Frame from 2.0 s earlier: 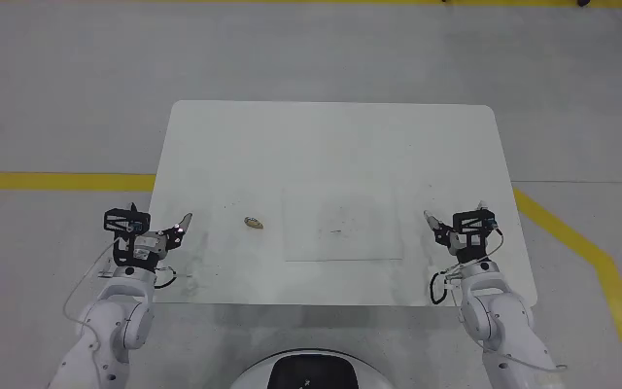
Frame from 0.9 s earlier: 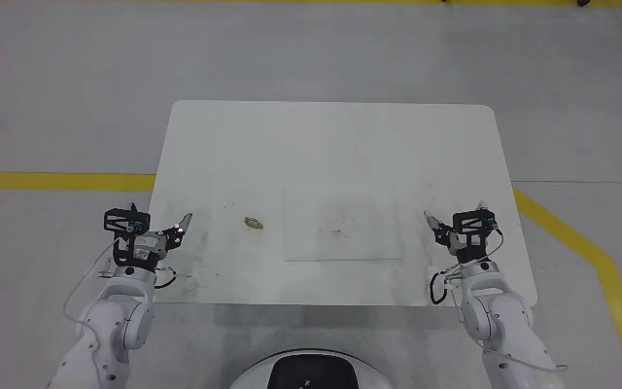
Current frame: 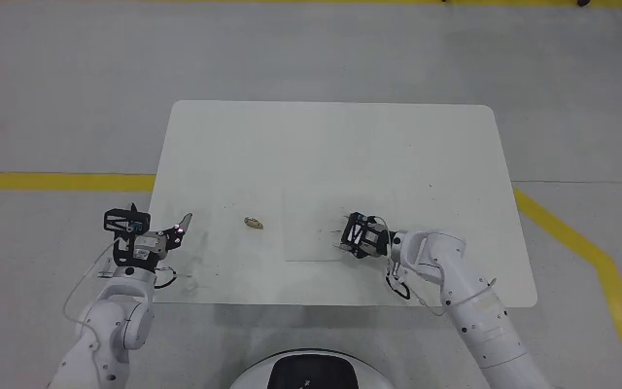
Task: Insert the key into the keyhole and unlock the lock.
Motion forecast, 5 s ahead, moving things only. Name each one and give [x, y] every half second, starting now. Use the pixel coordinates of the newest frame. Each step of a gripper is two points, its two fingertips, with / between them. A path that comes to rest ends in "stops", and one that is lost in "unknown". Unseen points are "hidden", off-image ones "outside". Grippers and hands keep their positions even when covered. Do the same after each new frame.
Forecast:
small silver key: [336, 231] [335, 224] [362, 206] [388, 189] [363, 189] [323, 193] [319, 209] [314, 212] [310, 214] [306, 216] [301, 222]
robot's left gripper: [129, 206]/[194, 216] [129, 206]/[193, 216] [129, 206]/[194, 216] [129, 206]/[193, 216] [221, 212]/[254, 252] [270, 218]/[290, 267] [298, 215]/[309, 247] [308, 215]/[318, 235] [311, 220]/[311, 221] [306, 222]/[306, 223] [298, 226]/[298, 227]
robot's right gripper: [334, 249]/[348, 214] [331, 225]/[332, 224] [365, 187]/[365, 187] [395, 183]/[395, 183] [365, 185]/[365, 184] [325, 186]/[325, 185] [320, 203]/[320, 203] [312, 215]/[312, 215] [316, 209]/[315, 209] [346, 193]/[341, 183] [335, 226]/[334, 190]

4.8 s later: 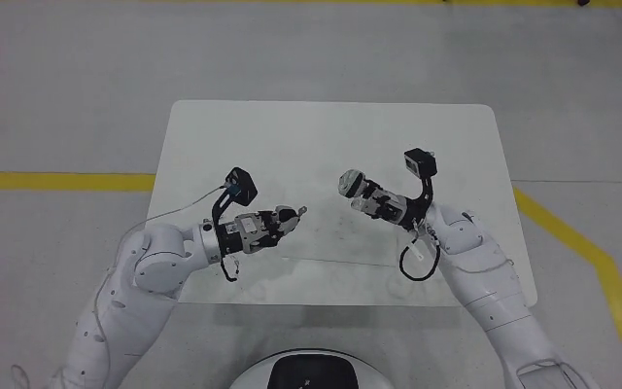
small silver key: [300, 212] [303, 236] [306, 239] [307, 241] [306, 240] [347, 197] [364, 183] stops
robot's left gripper: [300, 220]/[300, 220] [302, 242]/[302, 242] [302, 243]/[302, 243] [305, 245]/[305, 246] [301, 244]/[302, 246] [247, 201]/[271, 243] [183, 189]/[212, 221] [216, 201]/[248, 243] [239, 207]/[256, 231] [246, 209]/[258, 225] [251, 215]/[253, 218]
robot's right gripper: [357, 205]/[341, 179] [316, 242]/[322, 206] [309, 237]/[309, 232] [306, 247]/[306, 236] [305, 241]/[305, 241] [349, 195]/[349, 194] [372, 181]/[372, 181] stops

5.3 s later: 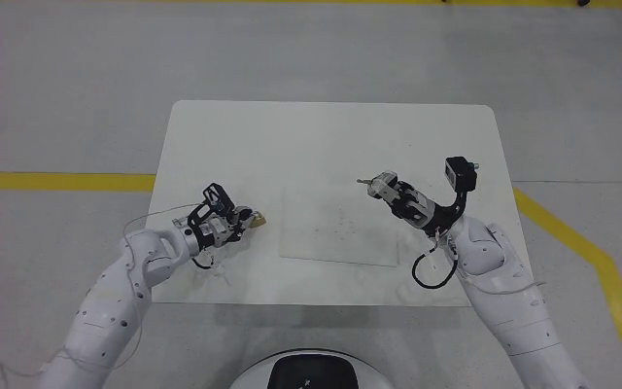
small silver key: [365, 182] [365, 182] [369, 176] [372, 171] [365, 160] [350, 146] [336, 133] [326, 129] [319, 133] [325, 127] [333, 147]
brass padlock: [256, 219] [257, 207] [266, 203] [275, 198] [286, 189] [297, 176] [308, 163] [309, 158] [303, 158] [306, 162] [316, 169]
robot's left gripper: [253, 216]/[254, 216] [253, 203]/[253, 203] [260, 205]/[261, 205] [259, 202]/[260, 202] [295, 168]/[295, 167] [290, 151]/[290, 151] [309, 154]/[309, 153] [309, 156]/[309, 156] [304, 147]/[304, 146] [306, 150]/[306, 149] [308, 163]/[308, 163]
robot's right gripper: [372, 181]/[372, 181] [372, 181]/[372, 181] [372, 181]/[372, 181] [372, 181]/[372, 180] [386, 136]/[386, 136] [387, 134]/[387, 134] [339, 127]/[339, 127] [326, 129]/[326, 129] [318, 140]/[318, 139] [335, 125]/[335, 125] [326, 150]/[326, 150]

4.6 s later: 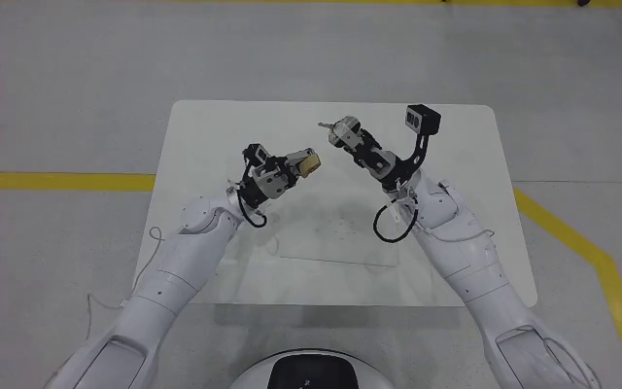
small silver key: [327, 125] [335, 152] [343, 172] [351, 182] [359, 192] [365, 198] stops
brass padlock: [307, 163] [319, 171] [330, 177] [340, 182] [350, 187] [356, 191] stops
robot's left gripper: [309, 154]/[309, 153] [312, 165]/[311, 164] [327, 172]/[327, 171] [321, 183]/[321, 182] [346, 190]/[346, 189] [353, 187]/[353, 187] [354, 189]/[354, 188] stops
robot's right gripper: [335, 125]/[335, 125] [321, 164]/[321, 163] [341, 168]/[341, 167] [345, 172]/[346, 171] [359, 194]/[359, 194] [362, 201]/[362, 201] [367, 201]/[367, 200] [366, 202]/[366, 201] stops

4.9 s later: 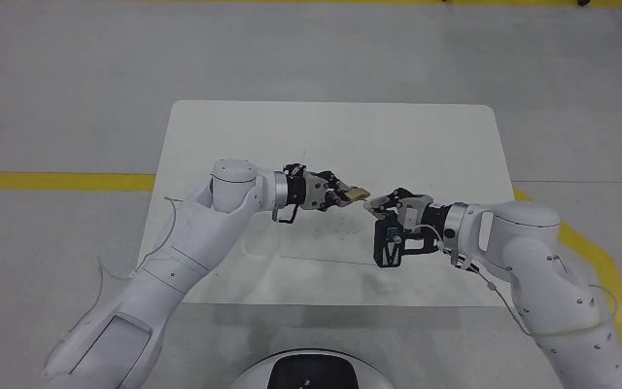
small silver key: [365, 201] [363, 206] [361, 210] [360, 214] [360, 213] [360, 212] [359, 209] [359, 205] stops
robot's left gripper: [354, 192]/[354, 192] [355, 195]/[355, 195] [352, 200]/[352, 199] [352, 205]/[352, 204] [353, 206]/[353, 205] [352, 204]/[352, 204] [352, 202]/[352, 202] [351, 200]/[351, 199] stops

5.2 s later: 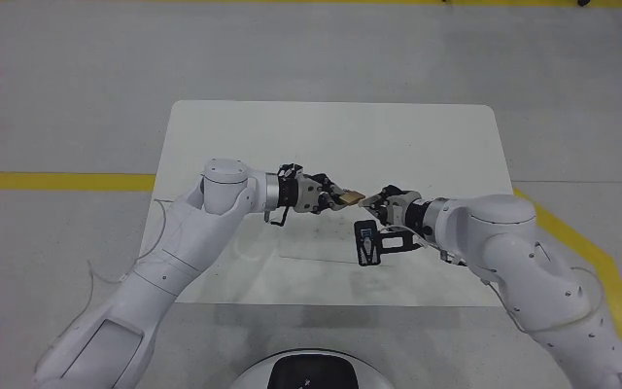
small silver key: [360, 202] [359, 200] [358, 199] [357, 195] [352, 175] [348, 164] [346, 166] [347, 184] [347, 203] [344, 206] [339, 180]
brass padlock: [349, 197] [350, 196] [350, 195] [347, 192] [340, 173] [335, 163] [333, 161] [334, 174] [335, 190] [336, 196] [330, 177]
robot's left gripper: [349, 196]/[349, 195] [349, 194]/[349, 193] [351, 195]/[351, 194] [349, 194]/[349, 193] [336, 166]/[336, 165] [338, 165]/[337, 164] [335, 155]/[335, 155] [333, 167]/[333, 167] [338, 186]/[338, 185] [340, 191]/[340, 190] [330, 169]/[330, 168]
robot's right gripper: [363, 203]/[363, 202] [364, 200]/[364, 200] [362, 199]/[362, 198] [363, 206]/[363, 187] [367, 208]/[382, 149] [365, 227]/[382, 148] [356, 202]/[356, 201] [352, 214]/[352, 214] [348, 219]/[348, 218] [350, 210]/[350, 210] [355, 210]/[356, 177]

